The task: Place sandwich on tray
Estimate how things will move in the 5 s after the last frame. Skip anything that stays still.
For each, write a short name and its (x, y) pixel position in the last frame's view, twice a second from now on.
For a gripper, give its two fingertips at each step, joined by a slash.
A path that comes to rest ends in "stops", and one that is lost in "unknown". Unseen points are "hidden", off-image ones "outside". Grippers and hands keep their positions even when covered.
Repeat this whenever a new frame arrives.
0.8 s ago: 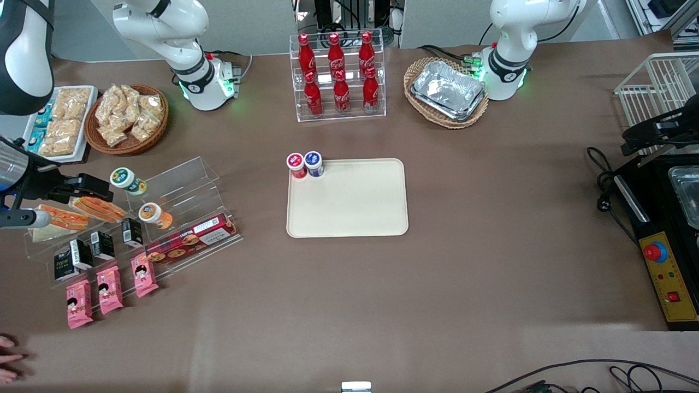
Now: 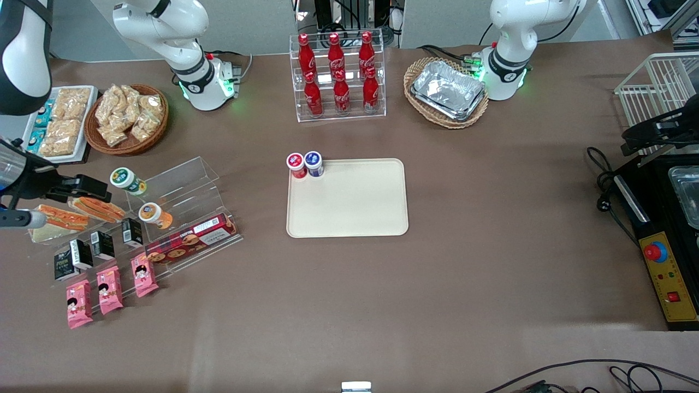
wrapped triangular sandwich: (56, 222) (56, 222) (56, 222) (56, 222) (56, 222) (56, 222) (56, 222) (56, 221) (47, 224) (26, 229) (41, 230)
gripper: (69, 199)/(108, 199) (20, 182)/(48, 202) outside outside (14, 206)/(20, 236) (35, 207)/(41, 235) (41, 206)/(47, 234) (47, 207)/(53, 232) (48, 214)/(53, 227) (17, 220)/(25, 232) (15, 209)/(28, 217)

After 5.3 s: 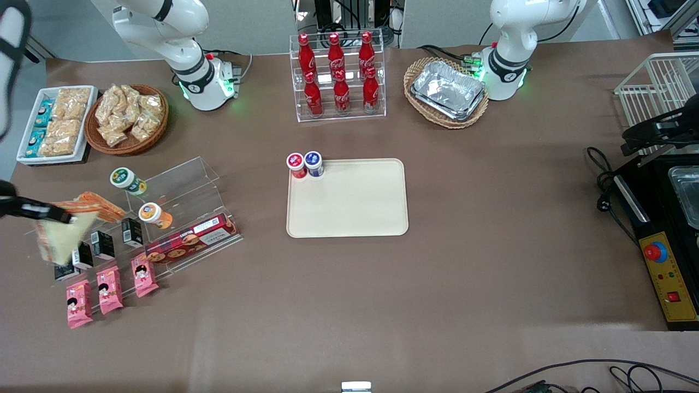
wrapped triangular sandwich: (63, 233) (141, 231) (208, 226) (272, 221) (316, 218) (341, 214) stops
gripper: (53, 216)/(70, 219) (126, 219)/(144, 211) (186, 212)/(201, 198) (251, 218)/(258, 201) (310, 215)/(310, 200) (334, 216)/(332, 203) (341, 212)/(337, 199) (340, 218)/(337, 204) (338, 225)/(334, 199) (281, 245)/(295, 214) (164, 237)/(198, 210)

